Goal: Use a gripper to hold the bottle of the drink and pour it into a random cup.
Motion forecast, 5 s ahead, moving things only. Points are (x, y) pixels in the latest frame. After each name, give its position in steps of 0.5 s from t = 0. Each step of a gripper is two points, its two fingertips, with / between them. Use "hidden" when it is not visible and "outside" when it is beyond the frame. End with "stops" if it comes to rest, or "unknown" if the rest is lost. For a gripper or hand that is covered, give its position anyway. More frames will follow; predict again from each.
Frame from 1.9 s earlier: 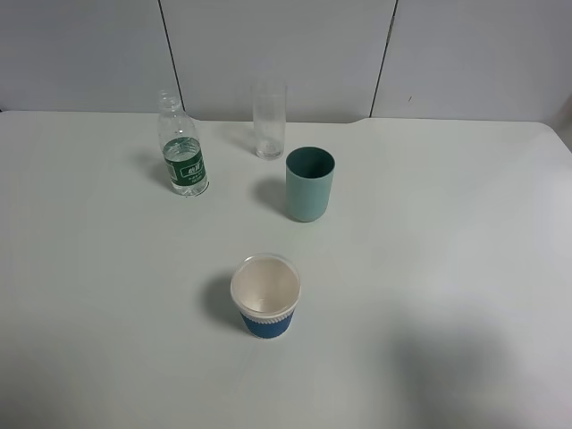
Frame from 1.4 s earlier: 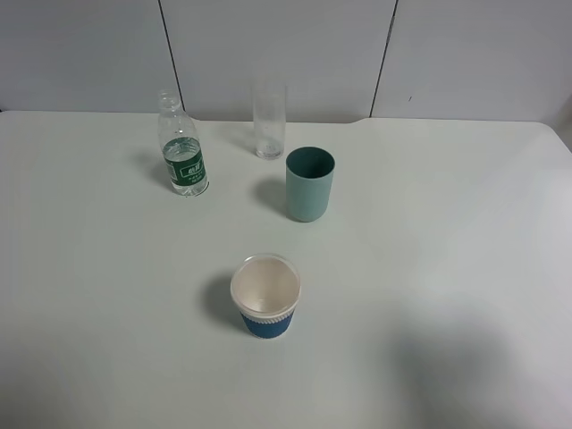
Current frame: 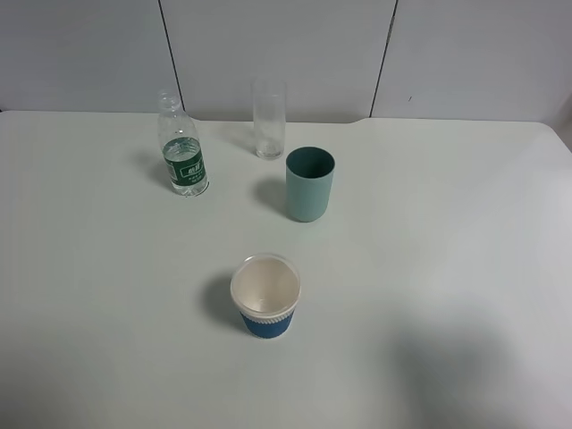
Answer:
black robot gripper: outside outside outside outside (37, 175)/(4, 134) (70, 188)/(35, 146) (120, 206)/(83, 164) (144, 204)/(109, 164) (168, 202)/(136, 164) (189, 194)/(155, 163) (202, 189)/(165, 167)

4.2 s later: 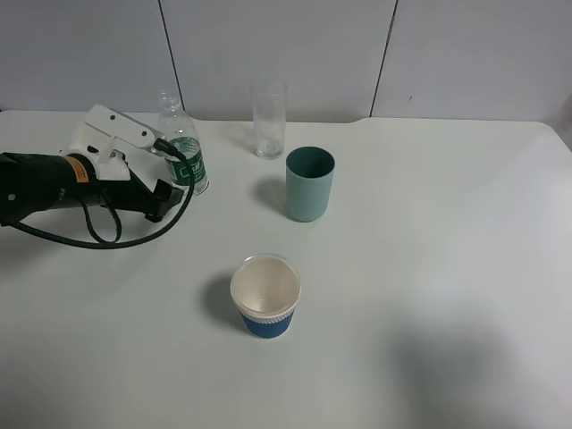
clear plastic bottle with green label: (182, 150) (182, 150) (182, 150) (183, 150) (184, 150) (179, 143) (171, 131) (173, 115) (181, 104) (192, 106) (205, 108)
black robot gripper: (181, 194)/(148, 160) (196, 193)/(161, 167) (207, 183)/(168, 164) (210, 172)/(170, 155) (211, 163)/(171, 148) (205, 154)/(165, 143) (198, 143)/(158, 132) (201, 132)/(158, 120) (213, 128)/(164, 114) (225, 134)/(174, 113) (238, 140)/(186, 108)

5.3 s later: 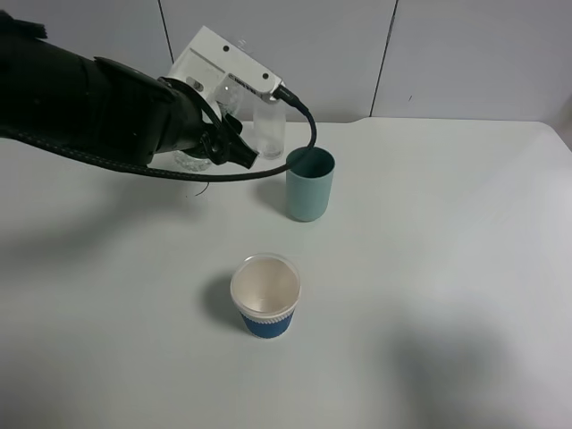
clear plastic bottle with green label: (212, 109) (222, 107) (232, 105) (241, 113) (243, 118) (243, 118) (243, 119) (242, 118) stops
black robot gripper: (245, 143)/(192, 105) (255, 144)/(203, 101) (265, 146)/(214, 96) (265, 161)/(220, 94) (262, 168)/(220, 88) (258, 169)/(223, 85) (253, 171)/(227, 82) (248, 171)/(229, 80) (244, 171)/(229, 79) (238, 169)/(227, 76) (235, 168)/(228, 75)

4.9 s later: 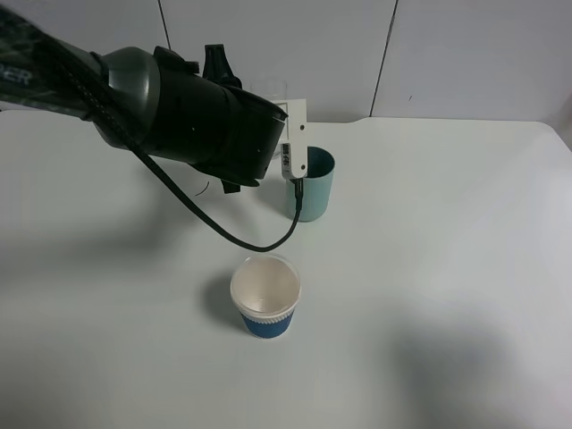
black robot gripper: (235, 168)/(228, 75) (233, 168)/(229, 75) (231, 167)/(229, 74) (228, 166)/(229, 73) (227, 166)/(230, 73) (226, 166)/(230, 73) (226, 166)/(231, 73) (225, 161)/(231, 68) stops

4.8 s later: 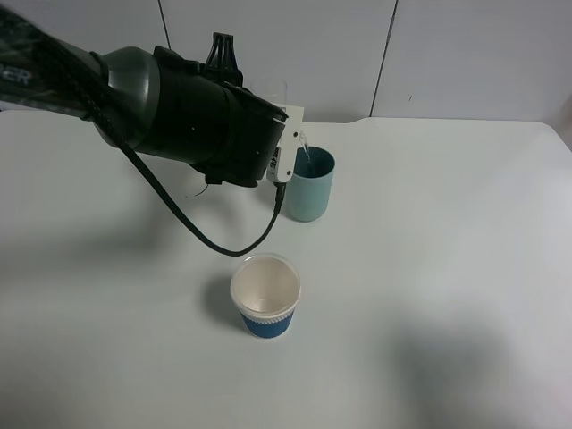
clear plastic bottle with green label: (236, 106) (235, 105) (234, 105) (234, 104) (234, 102) (233, 98) (233, 95) (233, 92) (232, 89) (231, 86) (231, 81)
black robot gripper: (222, 158)/(233, 65) (220, 157)/(233, 65) (218, 156)/(234, 64) (217, 156)/(234, 64) (217, 154)/(235, 62) (215, 149)/(236, 58) (214, 146)/(238, 55) (212, 143)/(239, 53) (211, 140)/(240, 51) (209, 137)/(241, 48) (208, 132)/(243, 44)

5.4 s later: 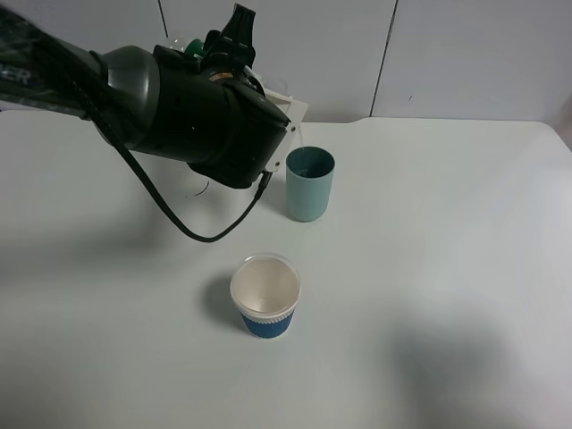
clear plastic bottle with green label: (231, 75) (231, 72) (233, 67) (234, 64) (235, 63) (235, 68) (237, 75) (257, 61) (278, 10) (302, 11) (322, 22)
black robot gripper: (206, 125)/(247, 38) (206, 121)/(249, 35) (207, 117)/(253, 32) (208, 113)/(255, 29) (208, 111)/(256, 27) (209, 116)/(255, 32) (216, 125)/(252, 37) (256, 120)/(246, 22) (310, 63)/(261, 3) (340, 46)/(283, 10) (352, 46)/(298, 23)

